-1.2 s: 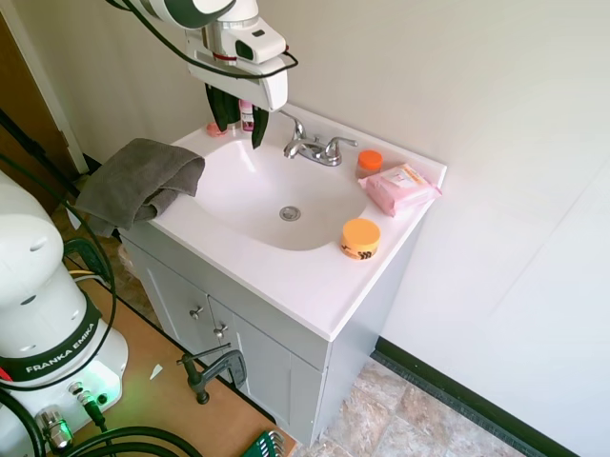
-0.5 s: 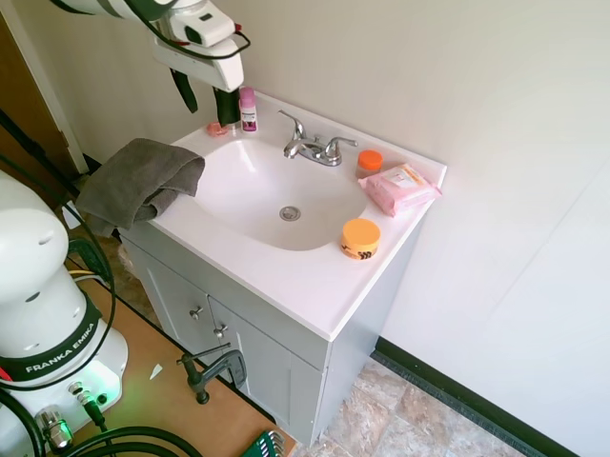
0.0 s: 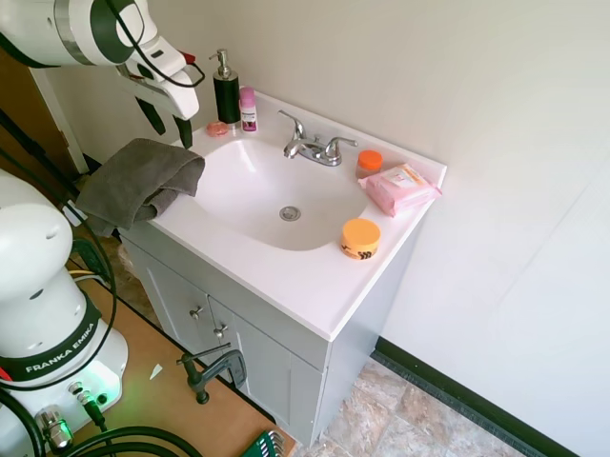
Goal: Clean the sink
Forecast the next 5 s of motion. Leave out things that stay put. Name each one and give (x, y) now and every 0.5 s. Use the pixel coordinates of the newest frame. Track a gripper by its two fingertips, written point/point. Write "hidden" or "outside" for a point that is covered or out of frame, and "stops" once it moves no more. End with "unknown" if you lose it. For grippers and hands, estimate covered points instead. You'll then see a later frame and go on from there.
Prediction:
gray towel: (139, 182) (139, 184) (139, 185) (154, 183) (172, 181) (191, 179) (204, 187) (227, 202) (251, 217) (274, 231) (286, 232)
gripper: (187, 145)/(162, 132) (165, 160)/(141, 148) (170, 173)/(146, 161) (169, 172)/(149, 161) (179, 169)/(170, 162) (219, 176)/(216, 171) (229, 196)/(227, 190) (244, 216)/(241, 212) (269, 230)/(264, 226) (297, 238)/(291, 236) (310, 235)/(304, 234)

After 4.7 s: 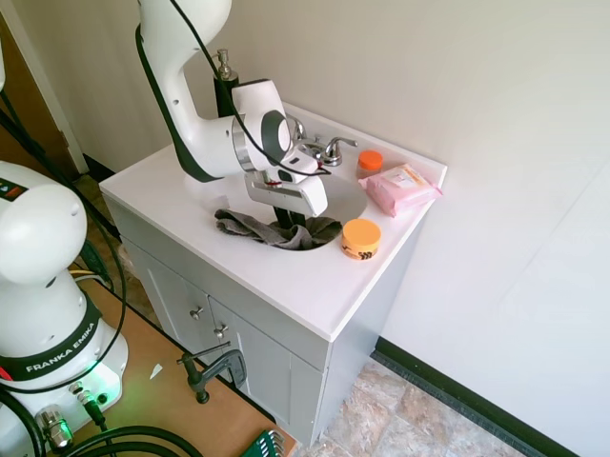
gray towel: (278, 232) (289, 231) (291, 229) (291, 227) (269, 218) (247, 204) (232, 194) (220, 178) (199, 160) (181, 165) (163, 169)
gripper: (300, 237)/(295, 235) (313, 234)/(307, 232) (311, 228)/(305, 227) (311, 225)/(305, 224) (289, 217)/(284, 214) (264, 206)/(260, 202) (250, 197)/(247, 193) (242, 184)/(240, 179) (221, 162)/(218, 156) (191, 163)/(186, 157) (169, 157)/(163, 152)

